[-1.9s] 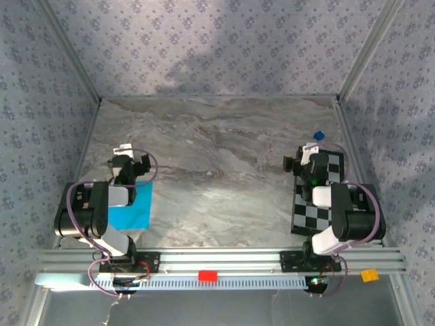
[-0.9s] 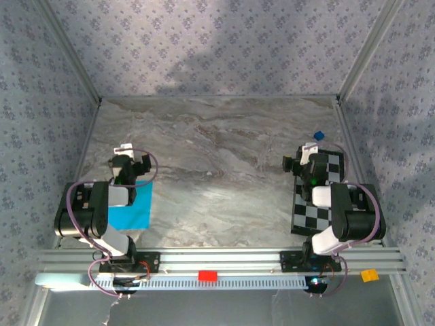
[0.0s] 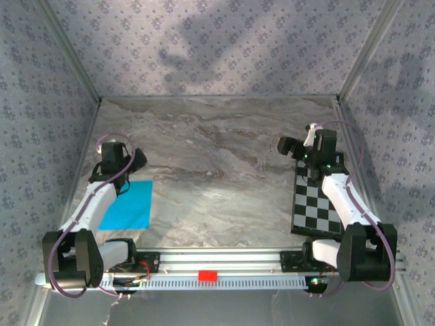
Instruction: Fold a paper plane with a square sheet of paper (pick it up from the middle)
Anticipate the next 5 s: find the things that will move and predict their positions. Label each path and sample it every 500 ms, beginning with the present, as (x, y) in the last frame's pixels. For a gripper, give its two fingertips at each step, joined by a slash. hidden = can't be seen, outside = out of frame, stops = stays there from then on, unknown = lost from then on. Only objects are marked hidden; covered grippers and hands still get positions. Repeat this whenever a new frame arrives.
blue square paper: (127, 205) (127, 205) (131, 202) (167, 197) (197, 188) (198, 188) (202, 189) stops
robot's left gripper: (118, 169)/(138, 156) (129, 203)/(147, 188) (136, 203)/(154, 188) (172, 198)/(190, 185) (206, 184)/(226, 173) (185, 185)/(207, 180) (189, 192)/(211, 184) (189, 182)/(212, 179) (190, 186)/(213, 186) stops
robot's right gripper: (282, 141)/(303, 147) (251, 160)/(269, 166) (242, 167)/(261, 173) (244, 172)/(264, 178) (249, 173)/(268, 180) (248, 174)/(267, 181) (249, 173)/(268, 181) (249, 173)/(267, 182) (239, 178)/(259, 184) stops

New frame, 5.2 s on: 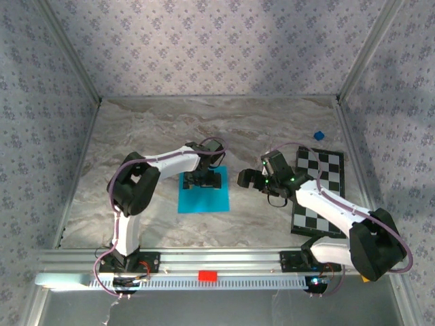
blue square paper: (203, 190) (204, 189) (211, 187) (227, 178) (224, 182) (221, 186) (219, 188) stops
robot's left gripper: (193, 189)/(214, 188) (196, 188)/(210, 188) (206, 188)/(215, 186) (224, 175)/(231, 171) (219, 186)/(225, 182) (212, 188)/(222, 184) (205, 189)/(214, 187) stops
robot's right gripper: (241, 180)/(262, 186) (245, 174)/(266, 179) (255, 171)/(276, 179) (259, 168)/(273, 179) (248, 174)/(261, 182) (239, 177)/(253, 184) (237, 179)/(252, 185) (236, 181)/(251, 187) stops

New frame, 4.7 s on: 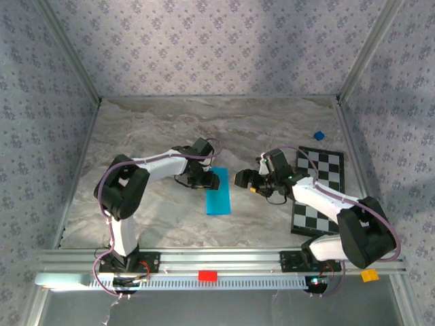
robot's left gripper: (206, 188)/(216, 189) (205, 188)/(216, 189) (205, 188)/(216, 189) (205, 188)/(216, 189) (205, 189)/(216, 189) (205, 189)/(216, 189) (205, 189)/(216, 189) (204, 181)/(216, 180) (220, 181)/(220, 181) (215, 192)/(215, 192) (213, 191)/(213, 191)
robot's right gripper: (235, 182)/(250, 188) (235, 183)/(250, 189) (235, 184)/(250, 190) (235, 184)/(249, 190) (236, 188)/(241, 190) (226, 186)/(227, 187) stops

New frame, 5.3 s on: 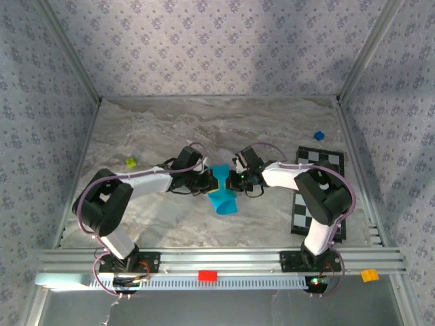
robot's left gripper: (219, 188)/(219, 188) (215, 200)/(215, 200) (219, 199)/(219, 199) (215, 207)/(215, 207) (217, 203)/(217, 203) (219, 213)/(219, 213) (217, 214)/(217, 214) (218, 209)/(218, 209) (215, 208)/(215, 208) (211, 220)/(211, 219) (215, 205)/(216, 205)

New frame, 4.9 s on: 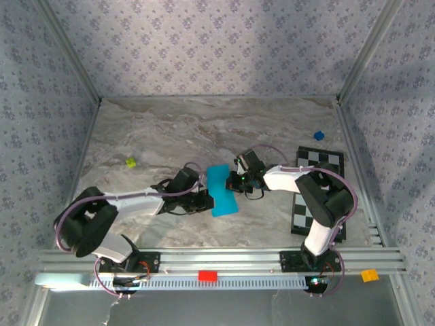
robot's left gripper: (214, 206)/(214, 206) (213, 216)/(213, 216) (213, 210)/(213, 210) (207, 185)/(207, 185) (208, 176)/(208, 176) (211, 178)/(211, 178) (211, 180)/(211, 180) (207, 183)/(207, 183) (208, 173)/(208, 172) (206, 174)/(206, 174) (203, 171)/(203, 171)

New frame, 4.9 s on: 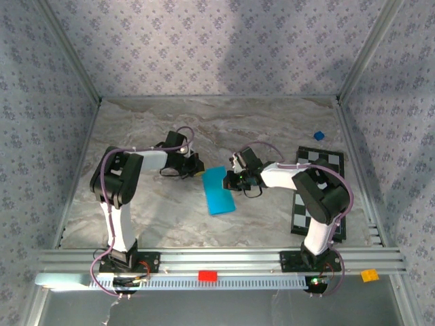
robot's left gripper: (204, 171)/(204, 171) (200, 167)/(200, 167) (207, 165)/(207, 164) (207, 175)/(207, 175) (202, 168)/(202, 168) (199, 162)/(201, 161) (214, 181)/(215, 180) (212, 193)/(213, 193) (214, 192)/(215, 191) (212, 210)/(213, 209) (209, 215)/(210, 215)

